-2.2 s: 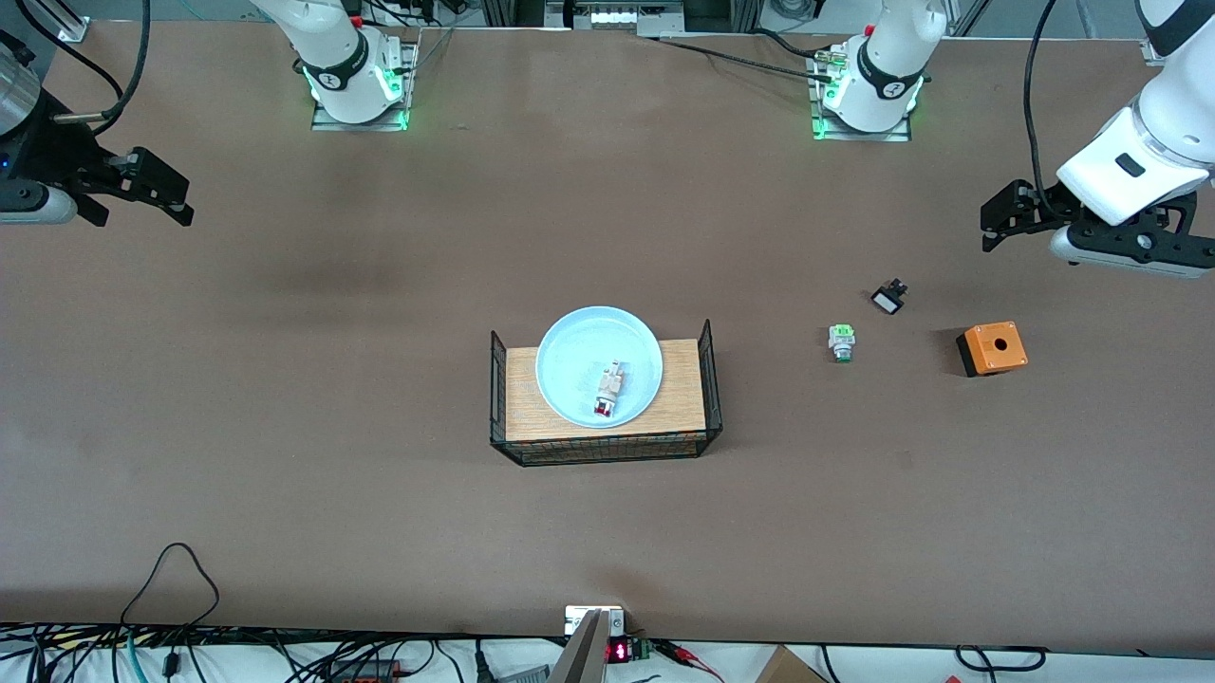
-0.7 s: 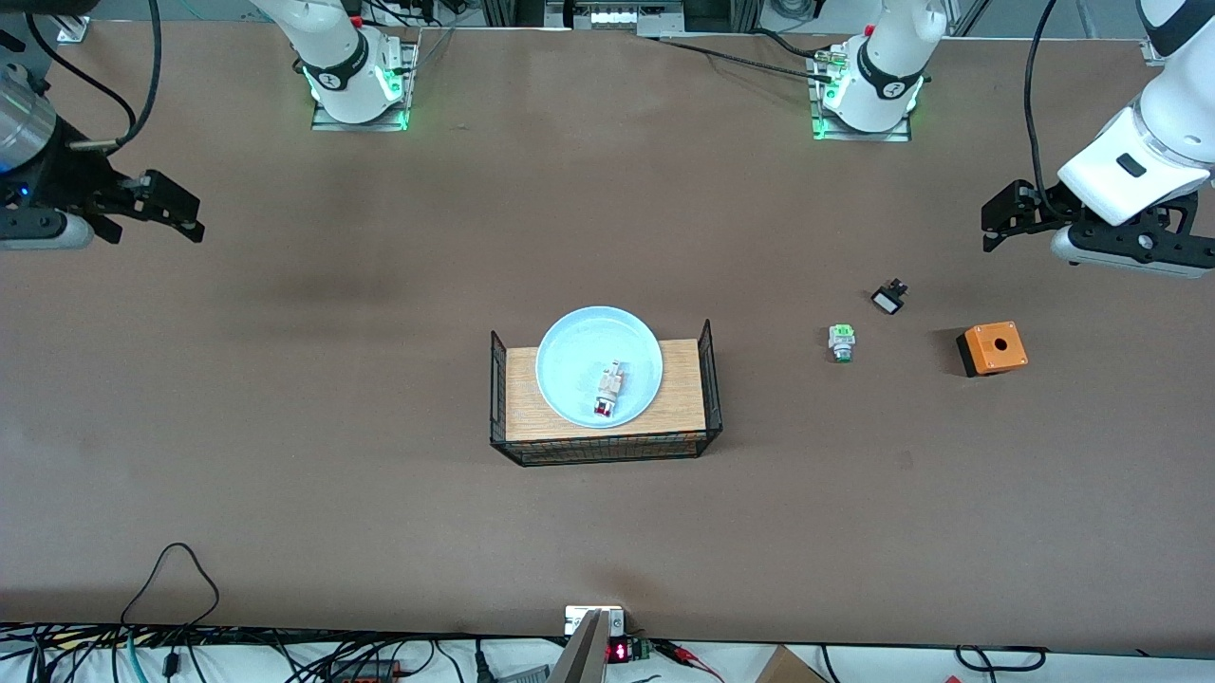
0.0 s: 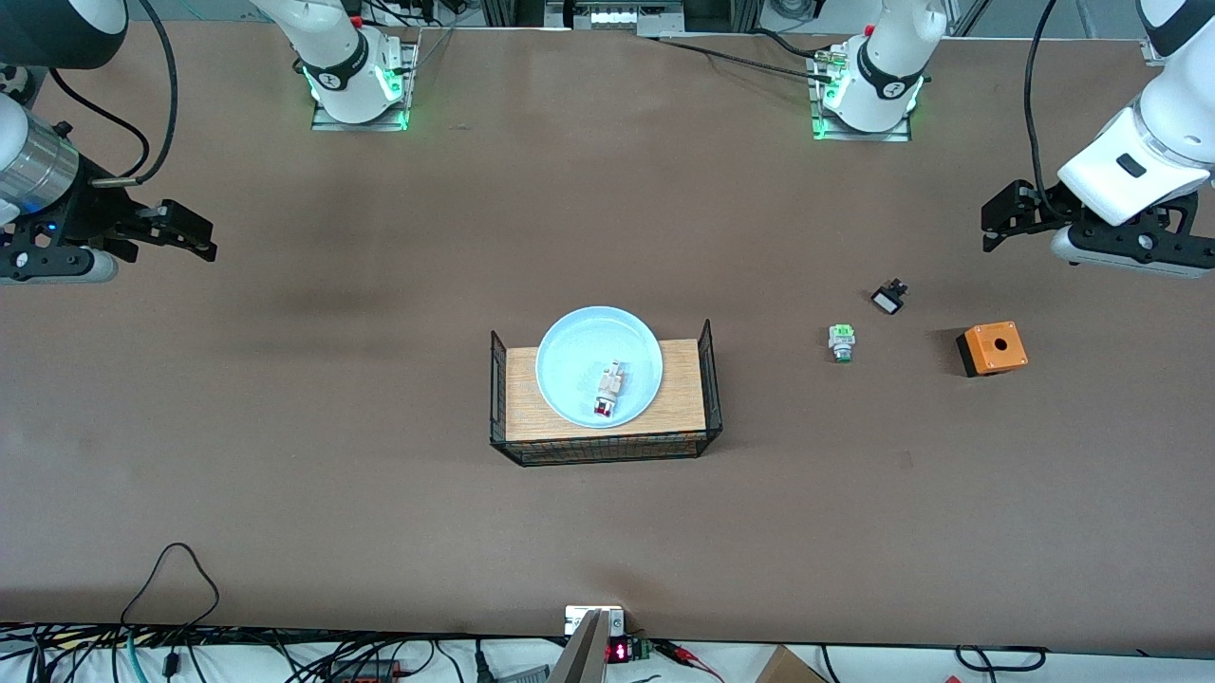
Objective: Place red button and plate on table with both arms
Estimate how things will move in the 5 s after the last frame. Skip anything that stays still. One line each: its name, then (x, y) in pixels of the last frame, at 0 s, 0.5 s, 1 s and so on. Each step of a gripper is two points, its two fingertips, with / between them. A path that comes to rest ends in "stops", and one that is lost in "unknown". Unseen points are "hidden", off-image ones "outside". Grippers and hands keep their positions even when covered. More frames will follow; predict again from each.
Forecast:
red button: (607, 389) (607, 389) (607, 389) (607, 389) (607, 389) (607, 389) (605, 390) (617, 378) (696, 354) (824, 379) hidden
robot's left gripper: (989, 242)/(1069, 254) (989, 242)/(1069, 254) (879, 223)/(952, 244) (694, 267)/(761, 286) (606, 332)/(668, 341) (571, 355)/(629, 365) (587, 376)/(620, 383) (602, 369)/(622, 372) (679, 326)/(703, 328) (843, 368)/(868, 374) (873, 401)/(895, 407)
robot's right gripper: (138, 256)/(210, 255) (160, 268)/(230, 266) (180, 274)/(249, 270) (196, 279)/(265, 273) (214, 287)/(282, 280) (238, 294)/(305, 285) (280, 302)/(341, 290) (350, 292)/(409, 261) (411, 293)/(465, 248) (500, 292)/(542, 243) (557, 314)/(586, 267)

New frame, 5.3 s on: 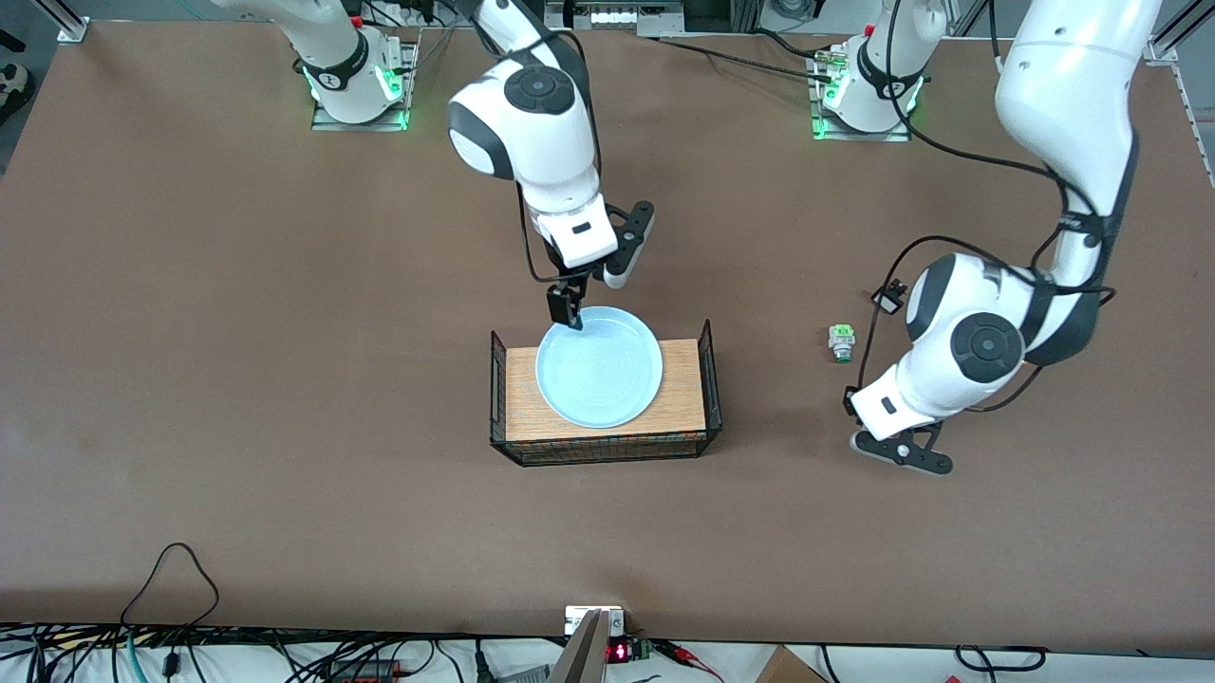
light blue plate: (598, 366) (590, 370) (582, 374) (580, 371) (605, 337) (485, 337) (336, 366) (279, 374) (288, 358) (306, 356) (325, 354)
robot's left gripper: (864, 413)/(883, 419) (841, 411)/(861, 417) (842, 395)/(897, 412) (881, 353)/(949, 372) (910, 336)/(984, 354) (929, 332)/(1006, 349) (969, 313)/(1051, 326) (970, 294)/(1050, 305) (972, 247)/(1051, 255) stops
robot's right gripper: (575, 326)/(599, 281) (584, 341)/(602, 303) (597, 329)/(599, 324) (600, 326)/(601, 325) (630, 287)/(631, 286) (540, 271)/(541, 270) (388, 318)/(390, 317) (308, 342)/(309, 341) (345, 339)/(346, 339) (376, 346)/(377, 346) (372, 351)/(387, 350)

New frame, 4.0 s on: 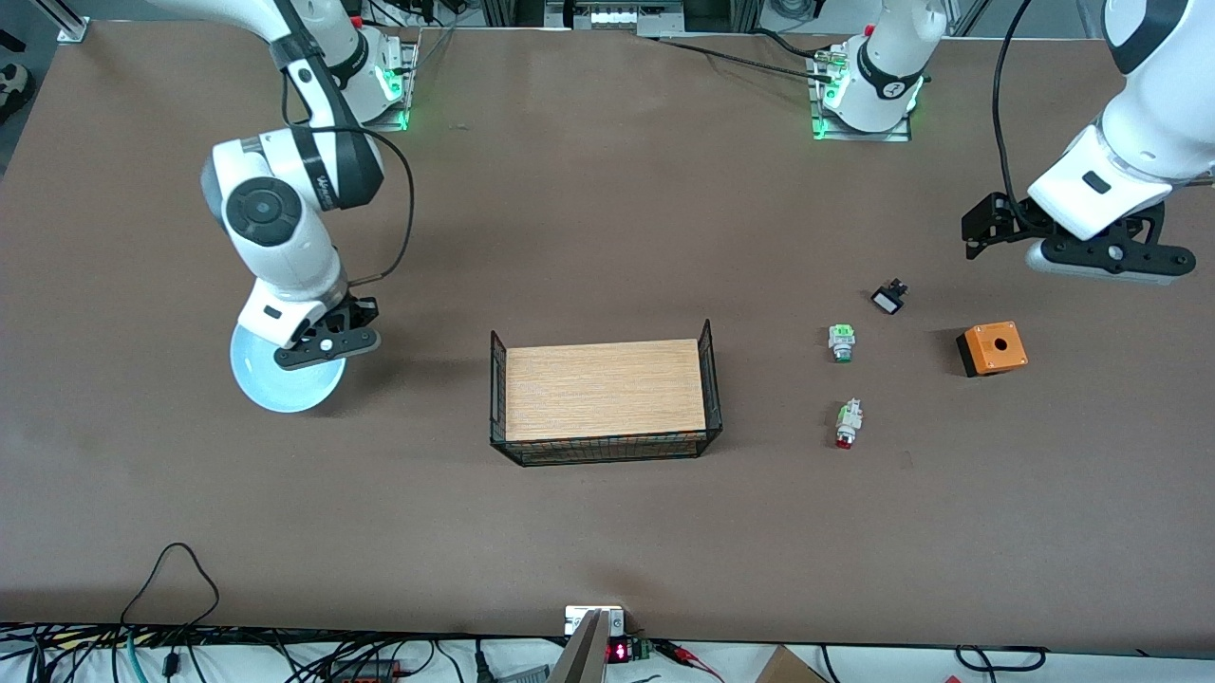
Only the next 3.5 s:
light blue plate: (287, 359) (305, 357) (323, 355) (338, 353) stops
robot's right gripper: (342, 339)/(343, 339) (375, 346)/(376, 346) (373, 350)/(385, 349) (330, 354)/(382, 355) (273, 355)/(334, 349) (198, 319)/(266, 312) (143, 268)/(215, 265) (110, 250)/(184, 249)

